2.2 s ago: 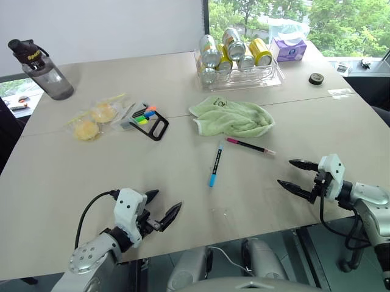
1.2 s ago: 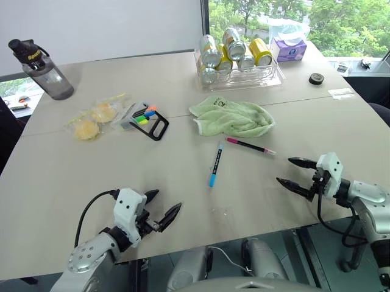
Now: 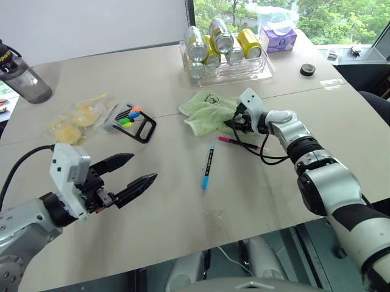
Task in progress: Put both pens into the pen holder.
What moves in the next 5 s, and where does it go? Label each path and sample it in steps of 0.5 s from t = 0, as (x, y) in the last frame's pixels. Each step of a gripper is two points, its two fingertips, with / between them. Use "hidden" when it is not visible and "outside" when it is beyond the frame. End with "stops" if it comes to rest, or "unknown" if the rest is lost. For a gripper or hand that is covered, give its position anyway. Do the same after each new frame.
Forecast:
green towel: (222, 115) (253, 104) (303, 117) (323, 136) stops
black pen with pink cap: (244, 144) (244, 144) (244, 144) (244, 140) (244, 133) (245, 126) (222, 105) (197, 109) (171, 96) (154, 93) (151, 105)
left gripper: (135, 154)/(158, 173) (149, 136)/(171, 157) (173, 120)/(191, 143) (177, 120)/(194, 145) (169, 126)/(186, 150) (160, 132)/(177, 156) (172, 99)/(190, 112) (184, 77)/(189, 77) (178, 66)/(184, 70) (178, 70)/(183, 75) (181, 90)/(184, 96)
right gripper: (232, 113)/(224, 122) (265, 103)/(262, 105) (331, 110)/(317, 116) (342, 124)/(322, 134) (302, 126)/(291, 132) (263, 127)/(259, 131) (234, 114)/(232, 118) (221, 120)/(218, 126) (257, 111)/(251, 124) (282, 104)/(274, 121) (282, 99)/(276, 118)

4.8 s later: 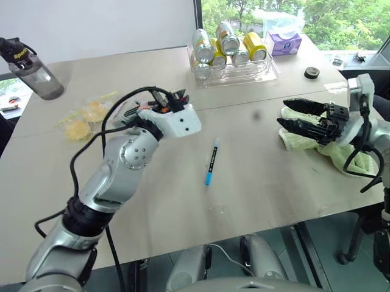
black pen with pink cap: (155, 104) (144, 106) hidden hidden (122, 119) stops
black pen with blue cap: (212, 162) (212, 162) (212, 162) (211, 162) (207, 162) (207, 162) (207, 162) (207, 162) (208, 163) (208, 165) (204, 165)
left gripper: (186, 89)/(189, 96) (171, 91)/(175, 97) (162, 85)/(171, 103) (159, 85)/(175, 111) (169, 122)/(190, 144) (147, 149)/(166, 171) (135, 164)/(153, 186) (137, 162)/(155, 184) (138, 160)/(156, 183) (139, 160)/(156, 182) (143, 160)/(159, 182)
right gripper: (283, 101)/(277, 119) (282, 96)/(275, 115) (281, 96)/(274, 116) (271, 106)/(263, 125) (227, 139)/(217, 157) (212, 148)/(213, 165) (203, 154)/(211, 168) (201, 156)/(209, 164) (201, 161)/(209, 165) (205, 165)/(208, 169) (204, 164)/(202, 167)

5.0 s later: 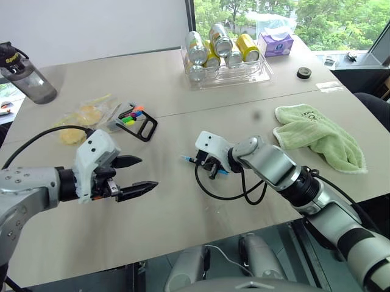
green towel: (319, 136) (319, 136) (319, 136) (322, 136) (325, 137) (330, 140) stops
black pen with pink cap: (122, 119) (122, 119) hidden hidden hidden hidden (130, 115) (130, 115) hidden hidden hidden
black pen with blue cap: (204, 165) (216, 144) (198, 126) hidden hidden (156, 92) (158, 104) (153, 105) (151, 102) hidden hidden
left gripper: (143, 160)/(159, 182) (152, 145)/(169, 164) (189, 105)/(194, 103) (188, 88)/(193, 89) (185, 71)/(191, 76) (171, 75)/(177, 80) (174, 88)/(178, 93) (169, 88)/(173, 93) (167, 83)/(171, 88) (145, 67)/(169, 90) (166, 95)/(193, 113)
right gripper: (204, 164)/(202, 167) (218, 142)/(216, 146) (200, 127)/(196, 131) (225, 126)/(219, 135) (257, 124)/(248, 140) (273, 107)/(267, 128) (272, 105)/(266, 126) (272, 105)/(265, 126) (271, 105)/(264, 127) (272, 105)/(264, 126) (270, 127)/(262, 145)

